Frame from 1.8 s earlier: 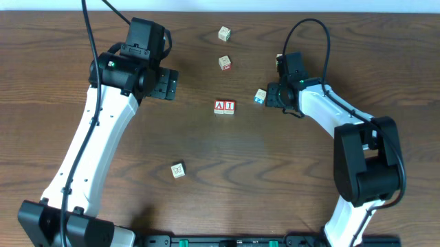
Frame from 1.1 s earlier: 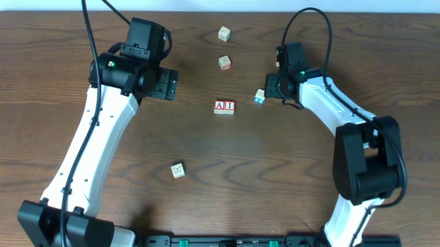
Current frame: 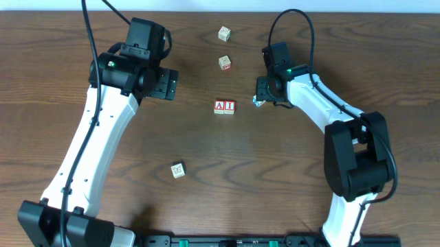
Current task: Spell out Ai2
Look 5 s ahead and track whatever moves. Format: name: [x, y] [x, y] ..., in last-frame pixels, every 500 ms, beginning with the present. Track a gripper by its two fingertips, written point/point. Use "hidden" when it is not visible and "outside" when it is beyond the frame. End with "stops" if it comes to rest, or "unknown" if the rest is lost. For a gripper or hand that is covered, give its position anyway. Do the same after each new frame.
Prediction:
robot's right gripper: [261, 92]/[276, 92] [265, 92]/[280, 93] [268, 94]/[283, 94] [268, 95]/[286, 95] [271, 93]/[288, 94] [270, 95]/[288, 96] [270, 95]/[286, 96] [273, 98]/[289, 99] [272, 99]/[288, 99] [272, 96]/[291, 97] [272, 96]/[292, 96]

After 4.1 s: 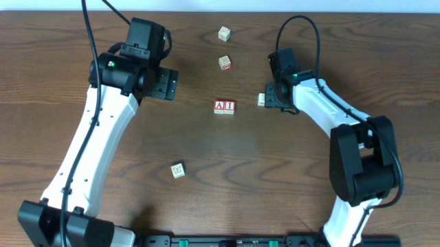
blue number 2 block: [263, 99] [263, 99] [263, 99] [263, 99] [263, 99] [263, 99] [268, 95] [272, 92] stops
robot's right gripper: [272, 98]/[288, 99] [272, 96]/[291, 97] [271, 95]/[291, 96] [270, 94]/[290, 95] [268, 97]/[287, 97] [268, 97]/[288, 98] [272, 92]/[292, 94] [277, 90]/[296, 92] [277, 89]/[296, 91] [276, 89]/[295, 91] [279, 86]/[299, 88]

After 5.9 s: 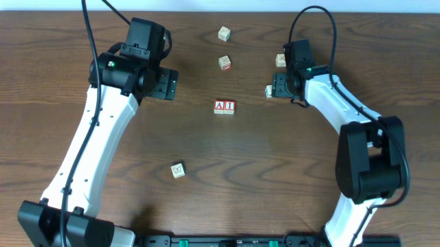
blue number 2 block: [271, 91] [273, 86] [279, 86] [279, 86] hidden hidden hidden hidden hidden [277, 87] [277, 87]
robot's right gripper: [278, 86]/[300, 88] [283, 84]/[305, 86] [295, 89]/[316, 90] [294, 79]/[313, 96] [281, 81]/[287, 101] [279, 82]/[281, 93] [279, 85]/[280, 90] [278, 83]/[280, 94] [275, 77]/[279, 90] [276, 77]/[286, 89] [279, 81]/[294, 89]

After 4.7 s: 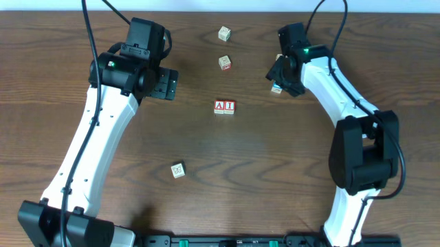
blue number 2 block: [277, 87] [277, 87] [278, 87] [278, 88] [266, 102] [256, 114] stops
robot's right gripper: [275, 76]/[289, 86] [276, 82]/[292, 90] [275, 83]/[289, 88] [278, 86]/[284, 88] [261, 106]/[269, 104] [256, 118]/[263, 112] [257, 120]/[270, 109] [255, 100]/[271, 106] [255, 107]/[268, 118] [252, 109]/[263, 120] [251, 111]/[261, 120]

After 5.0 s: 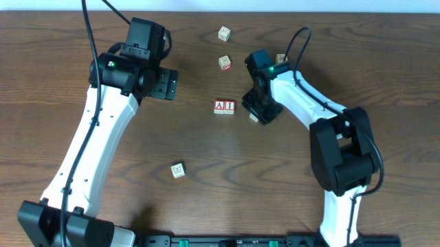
blue number 2 block: [256, 114] [254, 112] [251, 109] [249, 108] [249, 108] [248, 109] [248, 109] [248, 109] [247, 109] stops
robot's right gripper: [251, 111]/[261, 120] [252, 106]/[258, 110] [249, 105]/[257, 108] [245, 109]/[253, 110] [242, 110]/[255, 110] [243, 107]/[256, 108] [261, 106]/[274, 107] [262, 103]/[274, 103] [257, 106]/[270, 106] [256, 109]/[268, 109] [252, 109]/[265, 110]

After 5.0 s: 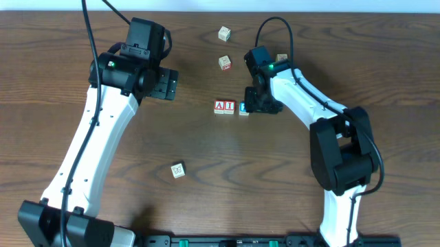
robot's right gripper: [252, 109]/[265, 110] [247, 109]/[260, 110] [247, 109]/[259, 110] [259, 105]/[279, 106] [274, 63]/[312, 58] [292, 90]/[332, 78] [292, 136]/[327, 126] [307, 131]/[347, 122] [311, 137]/[348, 134] [311, 144]/[346, 143] [311, 144]/[346, 143]

